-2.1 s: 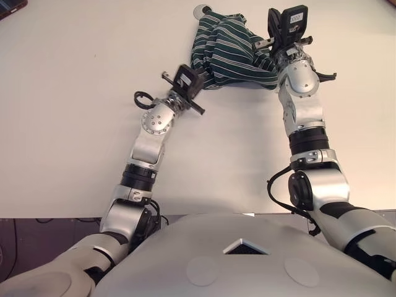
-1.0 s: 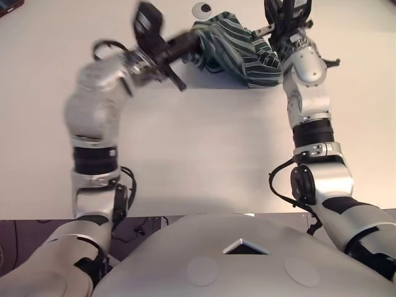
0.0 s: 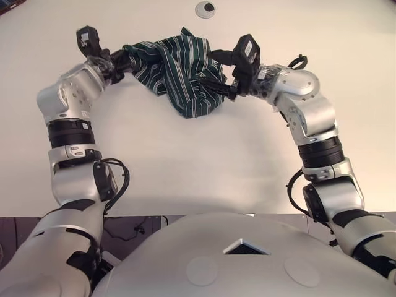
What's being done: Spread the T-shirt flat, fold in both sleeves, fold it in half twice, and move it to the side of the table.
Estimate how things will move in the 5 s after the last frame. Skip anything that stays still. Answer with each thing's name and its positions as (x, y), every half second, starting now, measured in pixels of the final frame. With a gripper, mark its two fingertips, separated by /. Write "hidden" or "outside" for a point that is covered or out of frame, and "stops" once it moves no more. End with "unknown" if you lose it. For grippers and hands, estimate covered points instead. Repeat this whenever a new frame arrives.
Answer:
green striped T-shirt: (179, 73) (179, 72) (180, 70) (186, 68) (192, 66) (193, 59) (189, 38) (183, 17) (183, 12) (192, 30) (200, 67)
left gripper: (132, 58)/(134, 62) (133, 47)/(135, 51) (136, 42)/(138, 45) (143, 46)/(145, 49) (149, 50)/(151, 53) (143, 43)/(145, 46) outside outside outside outside outside
right gripper: (195, 79)/(207, 54) (193, 93)/(201, 77) (193, 100)/(198, 91) (197, 98)/(200, 91) (200, 97)/(202, 92) (211, 45)/(212, 41) outside outside outside outside outside

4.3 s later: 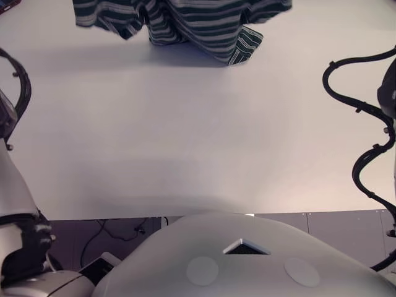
green striped T-shirt: (189, 15) (197, 52) (205, 88) (213, 125) (210, 108) (211, 107) (212, 108) (216, 107) stops
left gripper: outside outside outside (173, 85)/(174, 88) (136, 34)/(140, 36) (112, 112)/(114, 114) (126, 125)/(128, 128) (152, 118)/(154, 122) (180, 126)/(182, 130) (160, 110)/(165, 114) (154, 101)/(161, 106)
right gripper: outside outside outside (227, 80)/(228, 77) (234, 39)/(237, 36) (237, 26)/(240, 24) (250, 30)/(254, 28) (254, 34)/(257, 32) (268, 60)/(273, 56) (297, 129)/(302, 124) (294, 132)/(295, 129)

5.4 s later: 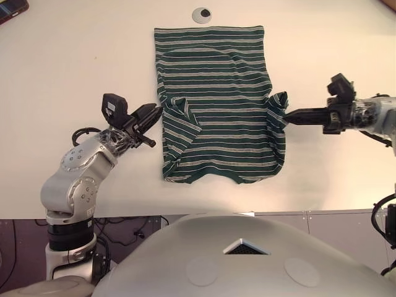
green striped T-shirt: (217, 106) (217, 106) (216, 106) (218, 110) (221, 105) (221, 88) (221, 80) (221, 72) (215, 79) (201, 86) (195, 90)
left gripper: (156, 104)/(163, 108) (163, 123)/(167, 133) (169, 142)/(170, 157) (174, 159)/(173, 171) (175, 128)/(176, 132) (177, 66)/(178, 71) (176, 58)/(178, 62) (175, 49)/(179, 53) (175, 95)/(176, 98) (152, 82)/(154, 86) (154, 106)/(158, 115)
right gripper: (283, 119)/(284, 116) (280, 138)/(278, 130) (278, 156)/(273, 144) (276, 170)/(271, 160) (273, 136)/(272, 132) (269, 71)/(271, 67) (274, 51)/(277, 47) (278, 31)/(283, 28) (259, 84)/(259, 81) (238, 78)/(239, 75) (245, 104)/(246, 96)

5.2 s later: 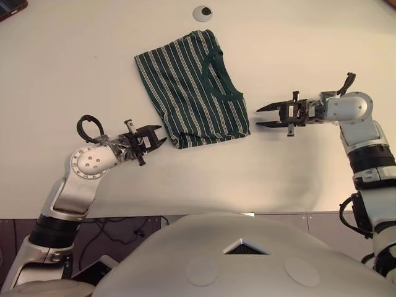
green striped T-shirt: (195, 90) (194, 90) (194, 90) (196, 97) (197, 97) (198, 97) (197, 98) (196, 98) (196, 99) (196, 96) (196, 92)
left gripper: (162, 126)/(167, 138) (175, 131)/(180, 144) (184, 138)/(185, 141) (166, 147)/(166, 150) (178, 146)/(178, 149) (190, 146)/(190, 149) (192, 145)/(194, 151) (189, 145)/(192, 155) (185, 145)/(191, 159) (173, 122)/(177, 131) (161, 98)/(163, 103)
right gripper: (256, 123)/(256, 111) (245, 131)/(245, 118) (243, 127)/(243, 123) (246, 136)/(246, 133) (245, 134)/(245, 131) (245, 132)/(245, 129) (245, 131)/(245, 128) (246, 132)/(246, 128) (247, 132)/(247, 129) (240, 108)/(240, 104) (232, 85)/(233, 80)

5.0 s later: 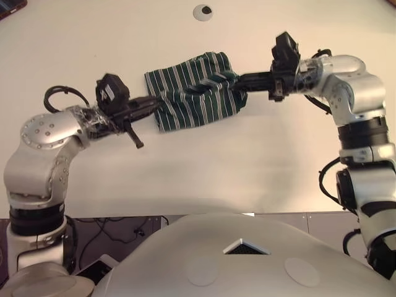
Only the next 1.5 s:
green striped T-shirt: (196, 92) (192, 85) (209, 74) (257, 57)
left gripper: (161, 98)/(163, 103) (146, 74)/(151, 78) (135, 56)/(141, 60) (129, 49)/(133, 50)
right gripper: (232, 85)/(233, 80) (229, 52)/(233, 48) (238, 37)/(244, 32) (267, 47)/(270, 42)

